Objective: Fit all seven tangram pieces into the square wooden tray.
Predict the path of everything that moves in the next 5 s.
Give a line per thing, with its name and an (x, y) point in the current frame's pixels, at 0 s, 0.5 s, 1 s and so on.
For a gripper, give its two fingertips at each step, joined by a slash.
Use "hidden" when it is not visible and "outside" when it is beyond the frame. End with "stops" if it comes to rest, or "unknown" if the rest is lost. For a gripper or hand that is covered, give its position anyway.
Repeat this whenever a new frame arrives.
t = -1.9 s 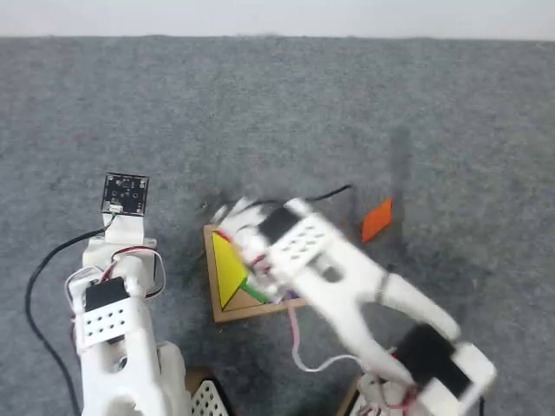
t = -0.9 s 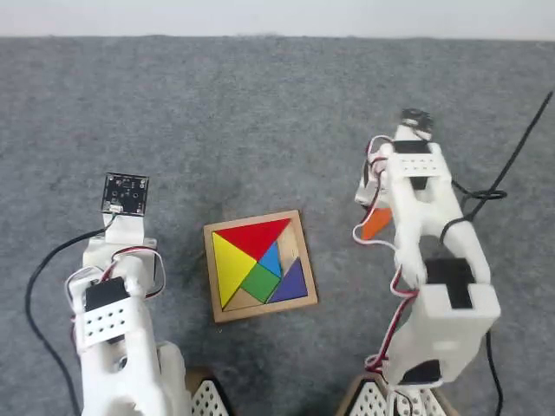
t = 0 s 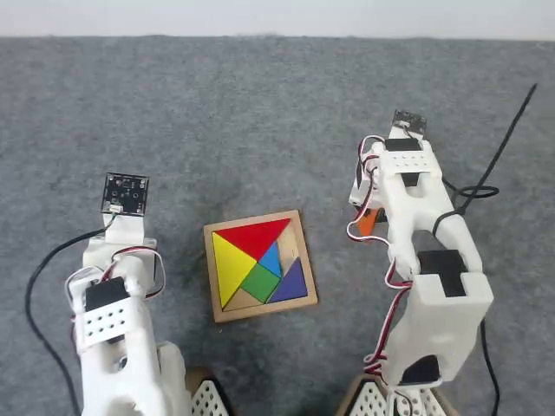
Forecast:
orange parallelogram piece: (369, 220) (364, 216) (350, 206) (343, 202) (322, 201) (308, 203) (302, 198) stops
left gripper: (128, 250)/(139, 251) (128, 250)/(139, 251) (128, 251)/(139, 252) (129, 252)/(140, 253) (129, 252)/(140, 253) (129, 252)/(140, 253) (147, 220)/(163, 220) (215, 179)/(248, 177) (246, 173)/(275, 175) (227, 152)/(252, 155) (188, 149)/(208, 150)
right gripper: (359, 211)/(382, 218) (356, 206)/(377, 212) (343, 198)/(364, 201) (336, 196)/(355, 194) (316, 193)/(335, 191) (304, 194)/(323, 190) (315, 193)/(336, 188) (356, 196)/(380, 194) (340, 194)/(367, 191) (312, 195)/(340, 191) (294, 196)/(321, 188)

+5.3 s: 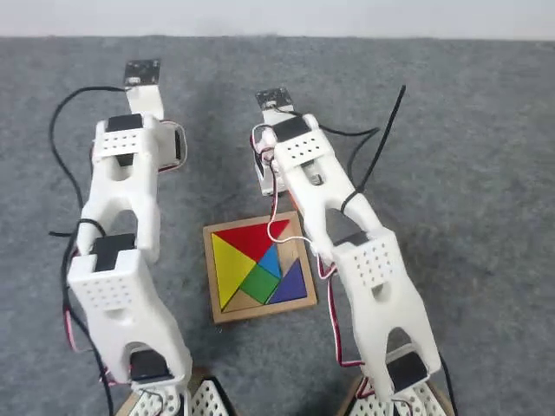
orange parallelogram piece: (302, 198) (303, 196) (304, 196) (304, 198) (304, 198) (309, 211) (310, 215) (310, 216) (311, 216) (313, 216) (310, 208)
left gripper: (157, 154)/(173, 153) (157, 154)/(173, 153) (157, 154)/(173, 153) (157, 155)/(173, 154) (162, 162)/(177, 162) (164, 165)/(179, 166) (164, 165)/(179, 166) (163, 165)/(179, 166) (160, 167)/(175, 168) stops
right gripper: (288, 197)/(313, 186) (294, 176)/(318, 168) (300, 167)/(323, 162) (298, 174)/(321, 170) (291, 177)/(315, 173) (300, 185)/(322, 180) (326, 189)/(348, 180) (342, 200)/(362, 187) (309, 233)/(327, 215) (306, 232)/(322, 213) (303, 223)/(317, 204)

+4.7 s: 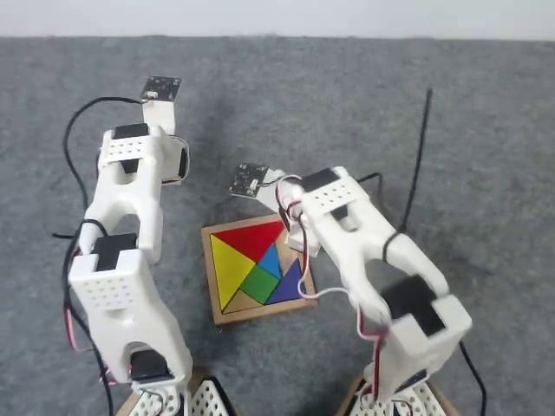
orange parallelogram piece: (312, 213) (309, 205) (294, 197) (288, 193) (289, 192) (289, 194) (290, 192) (284, 144) (290, 148) (286, 166) (278, 184)
left gripper: (160, 167)/(175, 169) (160, 167)/(175, 169) (160, 167)/(175, 169) (160, 167)/(175, 169) (160, 167)/(175, 169) (160, 167)/(175, 169) (160, 167)/(175, 169) (165, 175)/(181, 177) (186, 211)/(203, 218) (210, 214)/(227, 225) (233, 207)/(251, 222)
right gripper: (299, 232)/(314, 212) (306, 218)/(319, 198) (308, 207)/(323, 190) (293, 202)/(308, 184) (282, 198)/(297, 182) (283, 201)/(295, 186) (284, 200)/(296, 184) (280, 158)/(295, 146) (277, 154)/(302, 143) (269, 169)/(298, 161) (259, 187)/(289, 182)

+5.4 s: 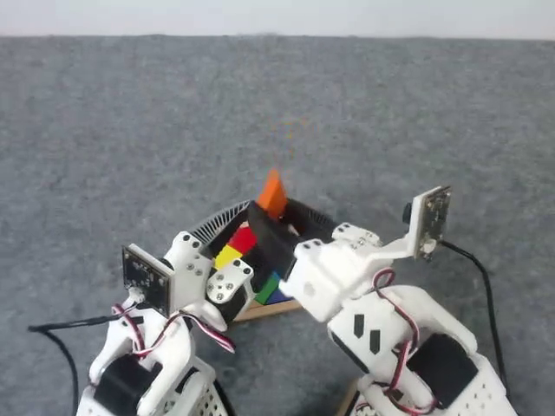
orange parallelogram piece: (271, 198) (267, 218) (262, 237) (258, 243) (263, 225) (292, 234) (316, 241) (315, 243) (314, 244) (313, 243) (311, 238)
left gripper: (252, 201)/(271, 219) (240, 192)/(266, 206) (227, 184)/(262, 192) (218, 180)/(252, 186) (215, 179)/(250, 186) (187, 188)/(220, 191) (165, 195)/(196, 195) (167, 198)/(196, 200) (168, 202)/(197, 204) (170, 205)/(197, 209) (171, 205)/(198, 210)
right gripper: (251, 201)/(283, 198) (248, 220)/(278, 210) (244, 239)/(273, 221) (240, 251)/(271, 230) (244, 246)/(273, 227) (298, 236)/(325, 223) (338, 228)/(364, 221) (325, 233)/(351, 229) (312, 238)/(338, 237) (304, 236)/(327, 237) (304, 230)/(321, 230)

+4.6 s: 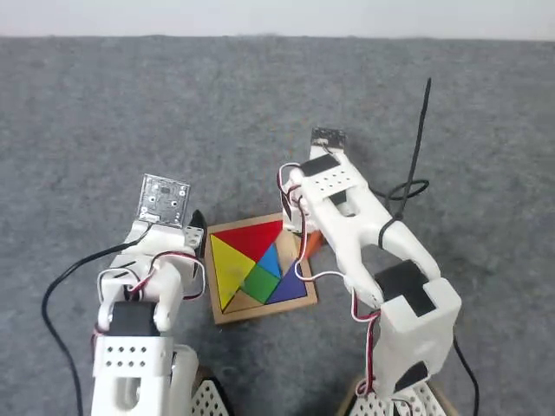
orange parallelogram piece: (312, 242) (310, 237) (292, 250) (288, 256) (285, 259) (290, 255) (294, 251) (292, 249) (289, 249) (286, 249) (283, 245)
left gripper: (171, 205)/(198, 210) (171, 205)/(198, 210) (146, 218)/(164, 220) (136, 231)/(149, 231) stops
right gripper: (304, 233)/(325, 234) (304, 229)/(319, 229) (284, 245)/(298, 240) (278, 251)/(293, 245) (273, 252)/(290, 245) (280, 254)/(296, 243) (285, 252)/(300, 242) (282, 248)/(298, 239) (280, 247)/(294, 238) (278, 245)/(292, 237) (278, 240)/(291, 233)

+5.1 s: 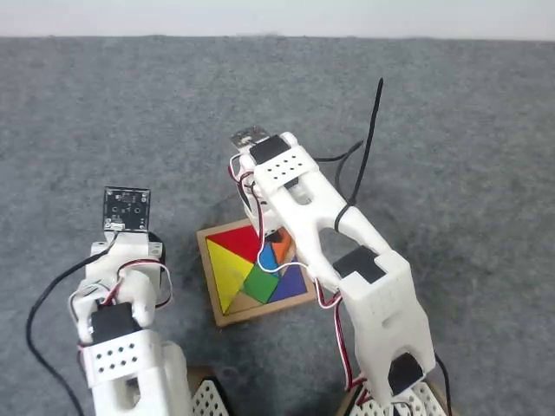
orange parallelogram piece: (282, 244) (273, 237) (272, 231) (272, 233) (267, 222) (262, 207) (260, 201) (260, 202) (256, 209) (240, 207) (240, 208)
right gripper: (277, 239)/(290, 232) (274, 233)/(287, 228) (281, 214)/(295, 211) (263, 234)/(277, 226) (264, 232)/(277, 223) (269, 225)/(281, 217) (269, 206)/(281, 198) (266, 177)/(279, 171) (260, 194)/(272, 188) (256, 199)/(268, 192) (236, 192)/(248, 185)

